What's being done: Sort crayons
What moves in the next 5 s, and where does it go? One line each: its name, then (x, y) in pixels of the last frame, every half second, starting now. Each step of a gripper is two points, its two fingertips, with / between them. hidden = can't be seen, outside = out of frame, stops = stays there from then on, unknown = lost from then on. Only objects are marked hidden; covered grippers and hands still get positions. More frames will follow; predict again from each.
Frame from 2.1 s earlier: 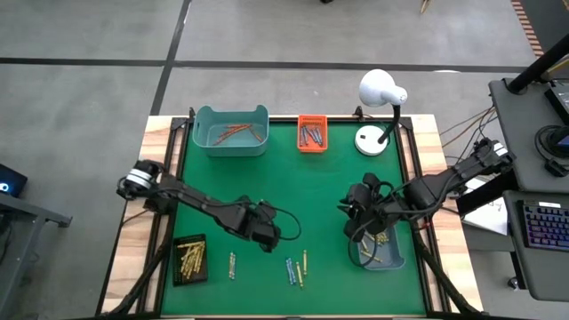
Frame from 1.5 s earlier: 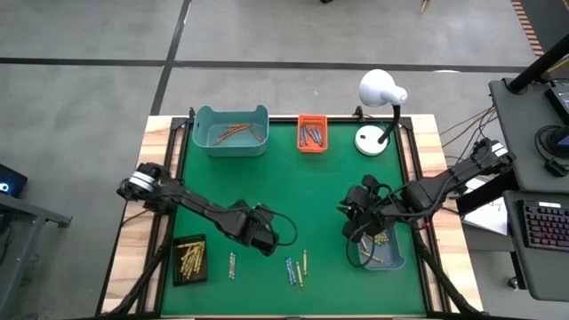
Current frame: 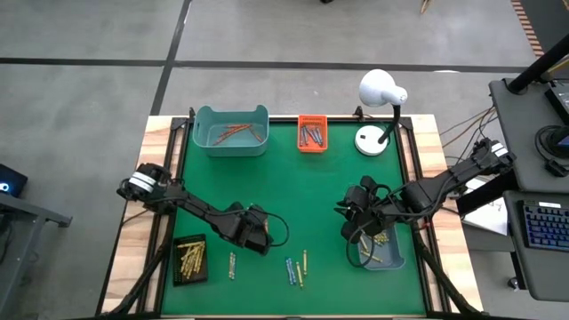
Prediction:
robot's left gripper: (255, 219)/(258, 222) (254, 216)/(254, 216) (254, 192)/(254, 192) (237, 132)/(237, 132) (237, 121)/(237, 122) (238, 116)/(240, 120) (255, 142)/(258, 147) (256, 181)/(258, 187) (262, 197)/(265, 203) stops
robot's right gripper: (335, 209)/(337, 205) (335, 202)/(337, 198) (333, 202)/(335, 199) (332, 203)/(334, 199) (329, 202)/(331, 199) (328, 203)/(330, 200) (319, 213)/(321, 209) (308, 237)/(308, 233) (317, 256)/(316, 252) (312, 259)/(309, 256) (307, 260)/(304, 257)

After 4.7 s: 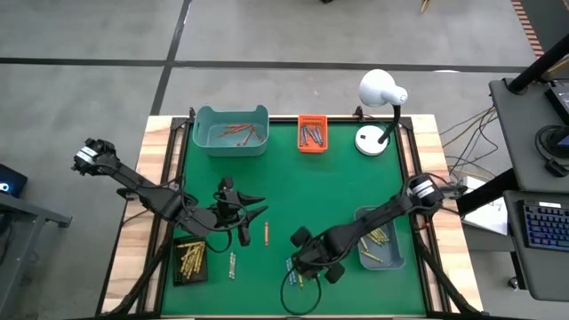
yellow crayon: (300, 275) (300, 275) (300, 275) (298, 274) (293, 273) (287, 271) (283, 271) stops
blue crayon: (289, 272) (289, 272) (289, 272) (288, 272) (280, 272) (273, 272) (264, 273) stops
blue crayon: (293, 270) (293, 270) (293, 270) (291, 270) (286, 270) (281, 269) stops
robot's left gripper: (265, 199)/(268, 206) (265, 199)/(268, 206) (265, 199)/(267, 206) (265, 199)/(267, 206) (265, 199)/(267, 206) (265, 199)/(267, 206) (261, 211)/(263, 218) stops
robot's right gripper: (311, 260)/(308, 257) (307, 259)/(304, 256) (306, 258)/(302, 256) (306, 261)/(299, 256) (307, 261)/(303, 259) (307, 257)/(306, 257) (319, 242)/(319, 242) (356, 224)/(356, 224) (378, 225)/(378, 225) stops

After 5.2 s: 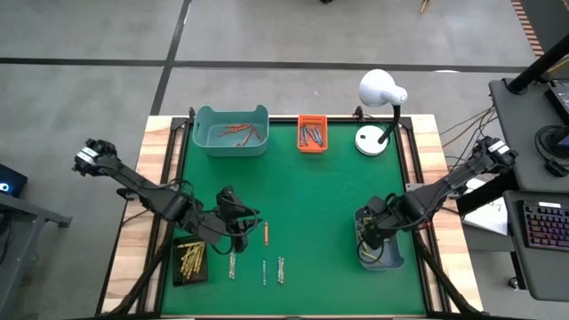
orange crayon: (266, 234) (266, 234) hidden hidden hidden hidden hidden hidden hidden hidden (233, 144)
robot's left gripper: (260, 213)/(262, 219) (267, 220)/(270, 224) (266, 225)/(273, 230) (262, 225)/(269, 231) (263, 226)/(267, 229) (265, 225)/(266, 225) (255, 189)/(255, 189) (234, 125)/(234, 125) (223, 118)/(224, 119) (229, 126)/(232, 128) (253, 189)/(255, 191)
robot's right gripper: (376, 230)/(379, 227) (357, 218)/(358, 215) (351, 217)/(353, 214) (350, 218)/(352, 215) (348, 221)/(349, 218) (347, 221)/(348, 218) (343, 221)/(344, 218) (332, 209)/(333, 206) (331, 204)/(332, 201) (329, 201)/(330, 199) (321, 203)/(321, 200)

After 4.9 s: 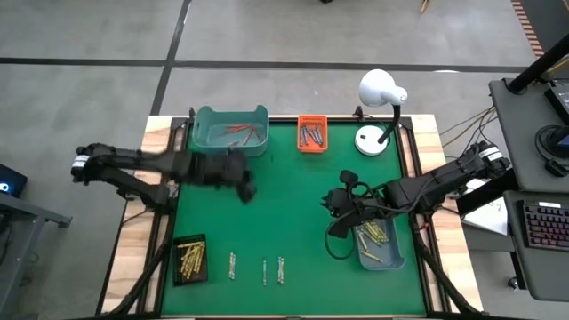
robot's left gripper: (252, 172)/(254, 174) (252, 234)/(254, 236) (245, 256)/(248, 258) (233, 257)/(235, 258) stops

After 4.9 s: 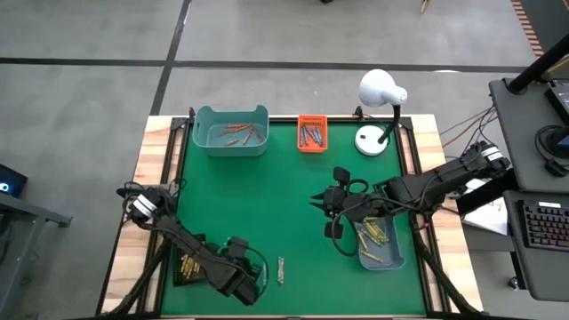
blue crayon: hidden hidden hidden (260, 220) (258, 209) (252, 186) (261, 215) (266, 215) (269, 214) hidden hidden
robot's left gripper: (233, 256)/(238, 259) (233, 259)/(238, 261) (237, 259)/(239, 260) (252, 232)/(252, 232) (258, 205)/(258, 205) (252, 185)/(252, 185) (264, 215)/(264, 215) (267, 212)/(267, 212) (271, 212)/(271, 212) (267, 206)/(268, 215) (254, 182)/(260, 193)
robot's right gripper: (311, 202)/(311, 199) (311, 202)/(311, 199) (311, 202)/(311, 199) (311, 203)/(311, 199) (299, 210)/(299, 207) (286, 202)/(286, 199) (280, 203)/(280, 199) (272, 220)/(271, 208) (265, 220)/(264, 213) (268, 206)/(268, 205) (305, 141)/(305, 141)

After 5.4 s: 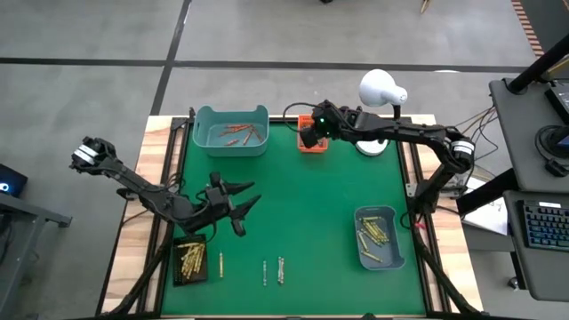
blue crayon: (264, 273) (264, 273) (264, 273) hidden hidden hidden hidden (275, 247) (272, 232) (270, 218) (266, 209)
robot's left gripper: (255, 183)/(260, 194) (257, 201)/(262, 210) (245, 223)/(251, 231) (252, 241)/(259, 249) (259, 259)/(267, 265) (263, 262)/(271, 267) (266, 263)/(267, 263) (275, 245)/(275, 245) (282, 234)/(282, 234) (267, 216)/(267, 216) (267, 211)/(267, 211)
robot's right gripper: (313, 126)/(316, 124) (301, 144)/(306, 140) (295, 174)/(298, 169) (307, 213)/(308, 207) (313, 231)/(313, 225) (316, 239)/(316, 233) (318, 239)/(318, 234) (316, 242)/(315, 238) (297, 244)/(297, 239) (283, 224)/(283, 219) (278, 218)/(277, 209)

